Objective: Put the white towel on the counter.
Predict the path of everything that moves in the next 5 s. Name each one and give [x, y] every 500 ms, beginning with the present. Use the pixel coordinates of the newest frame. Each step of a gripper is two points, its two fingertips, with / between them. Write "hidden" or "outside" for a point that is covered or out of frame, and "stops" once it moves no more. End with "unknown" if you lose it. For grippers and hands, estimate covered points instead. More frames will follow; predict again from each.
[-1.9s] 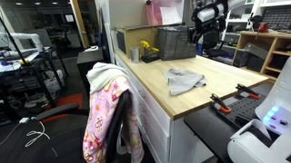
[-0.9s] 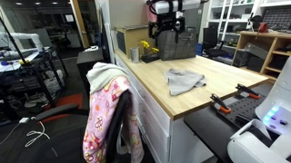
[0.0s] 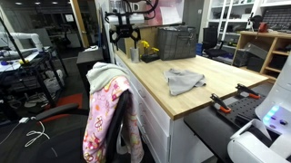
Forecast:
white towel: [105, 76] [105, 76] [105, 76] [105, 76] [105, 77] [106, 76] [107, 74] [110, 69] [113, 77] [112, 80] [112, 81]
gripper: [135, 48]/[119, 50] [123, 53]/[107, 54] [116, 57]/[100, 59] [113, 62]/[98, 63] [118, 66]/[106, 69] [113, 68]/[109, 70] [112, 65]/[110, 65] [115, 57]/[113, 58] [113, 62]/[113, 62] [118, 66]/[113, 67] [127, 59]/[113, 63]

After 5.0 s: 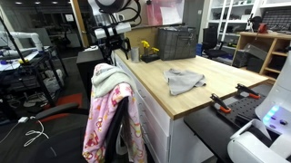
white towel: [112, 81] [112, 81] [113, 80] [114, 79] [118, 77] [135, 75] [155, 78] [172, 79] [177, 74] [181, 68] [184, 60]
gripper: [127, 59]/[113, 63] [127, 66]/[112, 70] [122, 72]/[116, 73] [118, 71]/[118, 71] [128, 65]/[127, 65] [148, 62]/[147, 62] [166, 59]/[165, 59] [179, 57]/[178, 57] [185, 53]/[184, 53] [185, 46]/[184, 46] [185, 38]/[184, 38]

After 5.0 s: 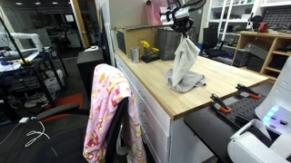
white towel: [184, 60] [180, 49] [176, 57] [173, 68] [169, 77] stops
gripper: [185, 38]/[184, 38] [181, 28]/[181, 28] [176, 28]/[175, 28] [173, 28]/[172, 29] [169, 33]/[161, 36] [154, 48]/[137, 51] [158, 43]/[143, 47] [178, 34]/[169, 40] [193, 35]/[186, 40] [208, 36]/[200, 40] [209, 36]/[199, 40]

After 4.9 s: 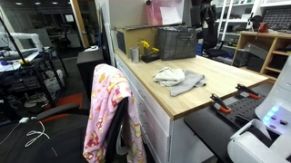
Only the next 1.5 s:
gripper: [210, 35]/[200, 39] [196, 40]/[185, 44] [191, 47]/[180, 50] [189, 54]/[178, 56]

